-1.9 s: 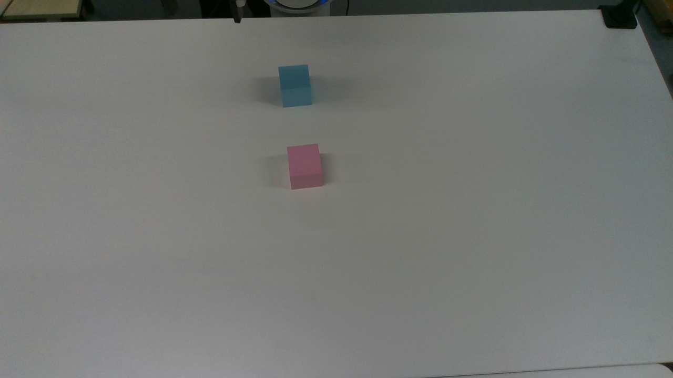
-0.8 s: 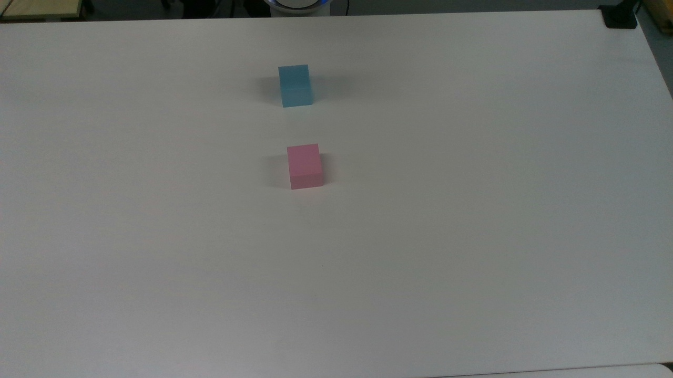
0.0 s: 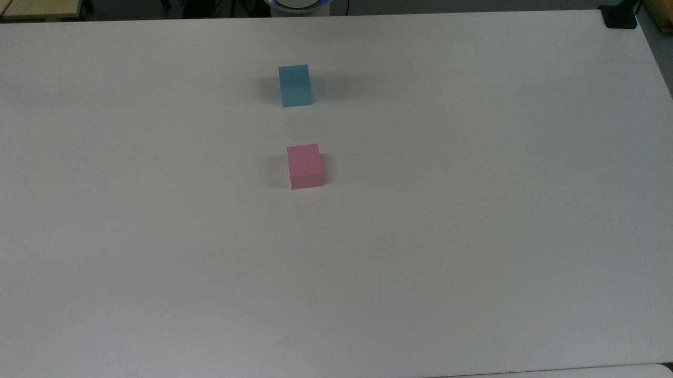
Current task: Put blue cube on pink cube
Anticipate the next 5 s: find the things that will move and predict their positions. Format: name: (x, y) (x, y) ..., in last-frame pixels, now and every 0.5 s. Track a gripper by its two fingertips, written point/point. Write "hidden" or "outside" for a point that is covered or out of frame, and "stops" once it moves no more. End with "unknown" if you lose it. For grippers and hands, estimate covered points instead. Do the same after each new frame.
black two-finger gripper: outside outside outside outside outside outside outside (244, 39)/(293, 37) (256, 60)/(302, 56) (269, 77)/(313, 72) (276, 83)/(313, 79)

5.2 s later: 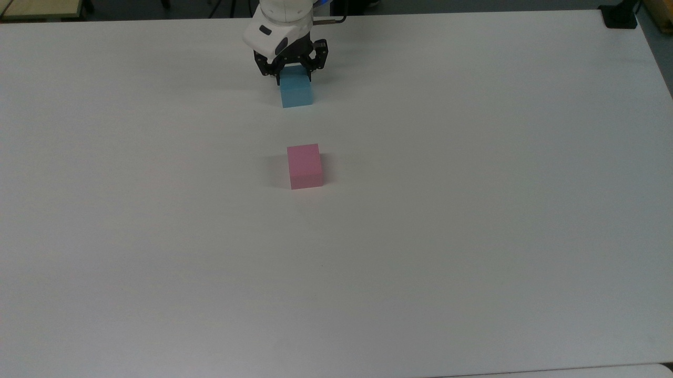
blue cube: (296, 86) (292, 84) (277, 58) (264, 64) (287, 88) (307, 112) (305, 144) (301, 148) stops
black two-finger gripper: (279, 84)/(310, 81) (274, 81)/(307, 78) (257, 55)/(294, 53) (242, 58)/(285, 58) (265, 83)/(308, 81) (286, 107)/(327, 105) (286, 140)/(323, 138) (282, 144)/(318, 143) (276, 141)/(319, 141) (258, 120)/(313, 124) (205, 49)/(268, 63)

